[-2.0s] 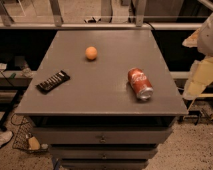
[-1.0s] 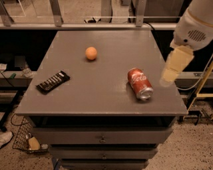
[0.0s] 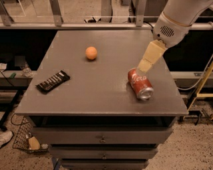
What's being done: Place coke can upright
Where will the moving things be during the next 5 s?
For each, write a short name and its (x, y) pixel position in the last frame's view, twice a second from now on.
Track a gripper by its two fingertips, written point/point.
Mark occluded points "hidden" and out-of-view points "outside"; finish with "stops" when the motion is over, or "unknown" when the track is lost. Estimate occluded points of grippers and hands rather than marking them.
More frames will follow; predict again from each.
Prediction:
red coke can: (140, 84) (140, 84) (140, 84) (140, 84) (140, 84) (139, 84) (137, 85) (137, 84) (137, 80) (140, 74) (141, 71)
robot gripper: (140, 73)/(159, 53) (134, 76)/(162, 60) (129, 81)/(165, 68) (126, 81)/(164, 70) (120, 81)/(159, 71) (117, 83)/(152, 73) (123, 84)/(143, 77) (123, 83)/(142, 76) (124, 79)/(141, 71) (128, 71)/(138, 63) (131, 67)/(136, 59)

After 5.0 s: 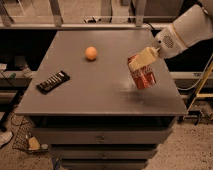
red coke can: (141, 71) (138, 70) (136, 68) (135, 68) (131, 69) (128, 71) (127, 73) (126, 75) (126, 76) (125, 77) (123, 78)
robot gripper: (131, 67)/(136, 59) (130, 66)/(135, 58) (129, 64)/(134, 57) (128, 64)/(134, 56) (126, 67)/(131, 58) (123, 71)/(130, 60) (122, 74)/(129, 62) (121, 76)/(128, 64) (120, 78)/(127, 65) (119, 79)/(126, 65) (117, 81)/(125, 65)

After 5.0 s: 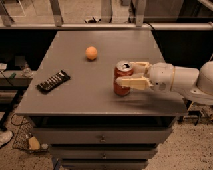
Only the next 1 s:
robot gripper: (117, 81)/(125, 65) (120, 89)/(130, 60) (129, 93)/(141, 57)

